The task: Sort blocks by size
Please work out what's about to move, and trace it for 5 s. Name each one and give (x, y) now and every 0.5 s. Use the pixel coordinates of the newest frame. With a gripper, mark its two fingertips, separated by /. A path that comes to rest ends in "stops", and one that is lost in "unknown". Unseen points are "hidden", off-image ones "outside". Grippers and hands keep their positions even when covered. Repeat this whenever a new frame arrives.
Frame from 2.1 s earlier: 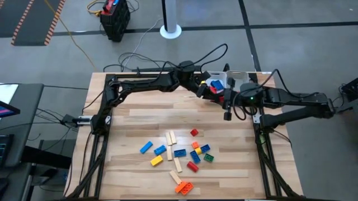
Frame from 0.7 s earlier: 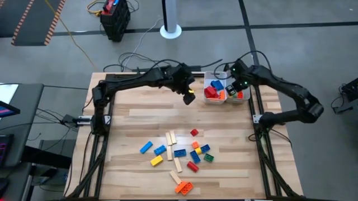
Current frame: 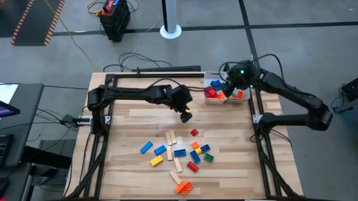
small red block: (194, 132) (194, 132) (194, 132) (194, 132) (194, 132) (194, 132) (194, 131) (195, 130) (198, 116) (205, 105) (208, 101)
robot's left gripper: (188, 109)/(191, 114) (183, 116)/(186, 121) (179, 127)/(182, 132) (189, 117)/(193, 123) (193, 124)/(198, 131) (193, 127)/(197, 135) (193, 126)/(197, 134) (194, 128)/(195, 132) (196, 112)/(198, 116) (206, 105)/(207, 107) (208, 103)/(208, 104)
robot's right gripper: (220, 85)/(226, 79) (214, 99)/(218, 93) (214, 101)/(217, 95) (213, 99)/(217, 93) (213, 94)/(217, 88) (211, 97)/(215, 91) (211, 97)/(215, 91) (212, 98)/(216, 91) (233, 88)/(239, 83) (222, 110)/(222, 101) (208, 106)/(208, 97)

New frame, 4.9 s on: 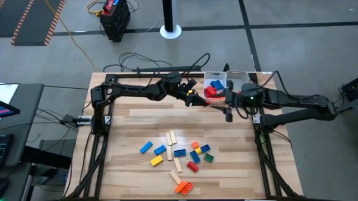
small red block: (208, 101) (209, 100) (211, 100) (211, 112) (233, 139) (234, 147) (235, 148) (235, 148) (234, 149) hidden hidden
robot's left gripper: (208, 103)/(208, 104) (209, 101)/(209, 102) (209, 101)/(209, 101) (208, 95)/(208, 96) (196, 91)/(198, 95) (190, 89)/(192, 94) (187, 81)/(187, 87) (183, 82)/(183, 88) (182, 84)/(182, 89) (182, 84)/(183, 89) (183, 81)/(187, 86)
robot's right gripper: (211, 107)/(211, 97) (203, 107)/(204, 97) (202, 104)/(202, 98) (205, 102)/(205, 99) (219, 108)/(220, 105) (231, 135)/(236, 128) (230, 149)/(237, 143) (232, 153)/(240, 146) (232, 152)/(237, 146) (227, 139)/(230, 136) (227, 105)/(231, 103)

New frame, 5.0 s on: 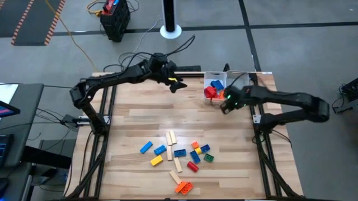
small orange block: (195, 145) (195, 145) (195, 145) (195, 145) (195, 145) (195, 145) (195, 145) (195, 145) (197, 131) (202, 111) (207, 106)
robot's left gripper: (183, 81)/(187, 86) (185, 91)/(190, 96) (182, 113)/(186, 119) (188, 128)/(191, 134) (195, 135)/(193, 143) (198, 141)/(192, 149) (199, 143)/(193, 150) (197, 144)/(194, 149) (198, 133)/(197, 137) (204, 110)/(204, 113) (209, 109)/(208, 110)
robot's right gripper: (227, 105)/(231, 103) (236, 93)/(241, 90) (227, 92)/(233, 87) (227, 90)/(233, 85) (233, 95)/(238, 88) (231, 98)/(236, 92) (227, 99)/(233, 93) (227, 99)/(233, 93) (238, 95)/(246, 89) (228, 102)/(231, 94) (212, 112)/(211, 101)

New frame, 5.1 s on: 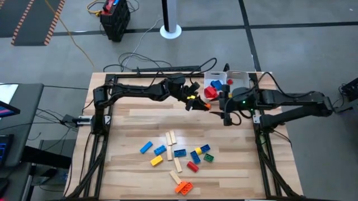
small orange block: (208, 106) (206, 106) (206, 103) (214, 98) (222, 93) (226, 89) hidden hidden hidden hidden hidden
robot's left gripper: (209, 108)/(209, 109) (207, 108)/(207, 109) (206, 103)/(205, 104) (201, 94)/(202, 95) (190, 103)/(194, 107) (178, 110)/(182, 116) (162, 129)/(165, 136) (143, 141)/(148, 146) (142, 142)/(147, 148) (146, 140)/(150, 144) (147, 141)/(149, 143)
robot's right gripper: (210, 113)/(210, 101) (201, 110)/(202, 100) (200, 105)/(200, 101) (211, 100)/(213, 96) (232, 92)/(235, 90) (233, 92)/(240, 88) (226, 94)/(232, 88) (224, 97)/(229, 91) (222, 95)/(227, 89) stops

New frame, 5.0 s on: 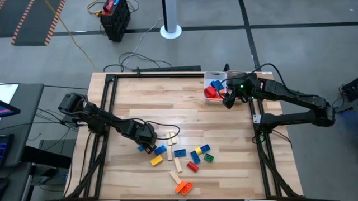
long light blue block: (144, 145) (152, 128) (177, 99) (187, 90) (189, 91) (190, 92) (190, 93) (199, 89) (216, 92) (220, 94) (221, 94)
robot's left gripper: (147, 141)/(149, 143) (157, 123)/(159, 125) (178, 95)/(179, 97) (189, 85)/(189, 87) (190, 84)/(191, 86) (191, 87)/(192, 89) (191, 89)/(192, 91) (185, 88)/(189, 92) (176, 103)/(179, 106) (171, 120)/(173, 124) (158, 133)/(161, 139)
robot's right gripper: (221, 94)/(226, 88) (219, 97)/(224, 91) (207, 99)/(211, 93) (192, 103)/(196, 97) (189, 98)/(193, 91) (183, 98)/(186, 91) (184, 97)/(186, 93) (193, 95)/(195, 91) (213, 91)/(218, 88) (210, 92)/(216, 88) (206, 95)/(210, 89)

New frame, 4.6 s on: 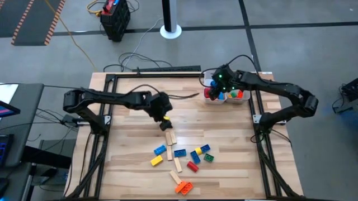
blue studded brick: (160, 150) hidden hidden hidden hidden (176, 113) (179, 105) (182, 98) (183, 93) (181, 89) (180, 85)
robot's left gripper: (169, 122)/(172, 127) (156, 136)/(159, 142) (160, 144)/(164, 151) (159, 146)/(163, 152) (162, 141)/(164, 144) (176, 112)/(178, 115) (189, 91)/(190, 95) (188, 93)/(189, 97) (185, 91)/(185, 96) (183, 87)/(184, 92) (180, 82)/(181, 87)
robot's right gripper: (209, 91)/(215, 87) (206, 95)/(210, 89) (204, 91)/(208, 85) (204, 90)/(208, 84) (210, 88)/(214, 82) (215, 95)/(219, 89) (197, 102)/(200, 95) (192, 95)/(196, 91) (184, 96)/(189, 93) (182, 91)/(188, 88) (183, 86)/(188, 83)

